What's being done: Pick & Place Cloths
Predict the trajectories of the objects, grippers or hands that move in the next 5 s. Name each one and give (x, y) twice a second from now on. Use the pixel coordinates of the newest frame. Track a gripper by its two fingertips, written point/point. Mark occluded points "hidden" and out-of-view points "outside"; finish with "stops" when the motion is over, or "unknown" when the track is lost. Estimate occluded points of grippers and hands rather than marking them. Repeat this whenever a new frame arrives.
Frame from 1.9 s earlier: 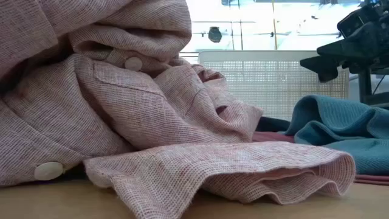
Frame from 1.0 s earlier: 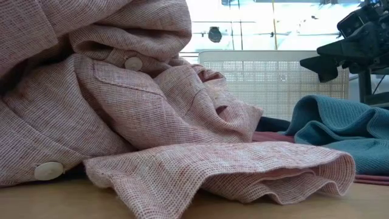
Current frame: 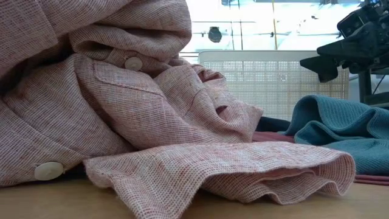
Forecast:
black robot gripper: (300, 63)/(317, 51) (301, 63)/(317, 49) (301, 64)/(317, 48) (300, 54)/(314, 30) (300, 49)/(314, 23) (300, 47)/(314, 21) (300, 47)/(314, 19) (295, 38)/(309, 11) (288, 27)/(302, 2) (277, 12)/(296, 4) (285, 54)/(313, 33)

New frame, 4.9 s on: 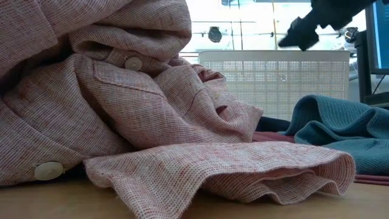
navy blue sock: (305, 124) (305, 124) (305, 124) (305, 124) (305, 124) (305, 124) (305, 124) (305, 124) (305, 124) (306, 117) (296, 94)
black robot gripper: (278, 45)/(307, 21) (311, 88)/(337, 82) (334, 118)/(363, 123) (334, 120)/(364, 126) (330, 119)/(356, 125) (325, 118)/(346, 124) (332, 123)/(351, 129) (347, 129)/(359, 133) (353, 131)/(356, 133) (334, 108)/(337, 109) outside

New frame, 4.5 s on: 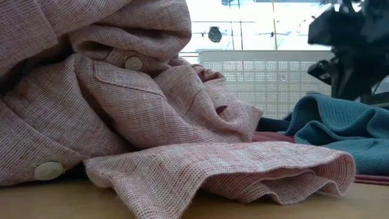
navy blue sock: (306, 117) (296, 94) (287, 72) (278, 49) (288, 15) (262, 6) (204, 3) (216, 2) (226, 2) (223, 4) (220, 7)

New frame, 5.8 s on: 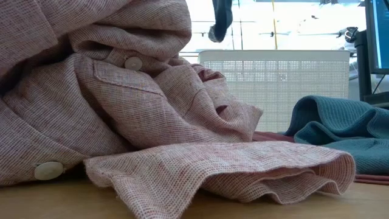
navy blue sock: (222, 12) (220, 24) (214, 32) (210, 29) hidden hidden hidden hidden hidden hidden hidden

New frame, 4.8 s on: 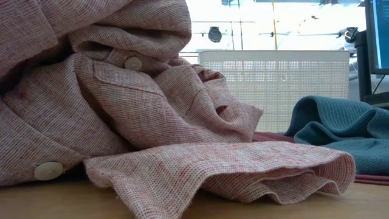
black robot gripper: outside outside outside outside outside outside outside outside (291, 4)/(340, 0) (305, 41)/(359, 30) (314, 81)/(369, 72)

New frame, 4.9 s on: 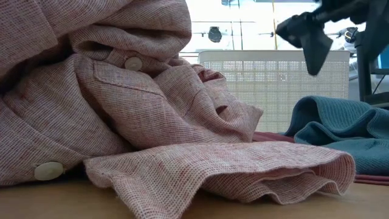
teal knitted cloth: (345, 134) (345, 134) (345, 134) (344, 133) (328, 86) hidden hidden hidden hidden hidden hidden
black robot gripper: (313, 75)/(370, 62) (318, 105)/(367, 113) (337, 123)/(387, 128) (347, 123)/(356, 125) (309, 12)/(315, 13) outside outside outside outside outside outside

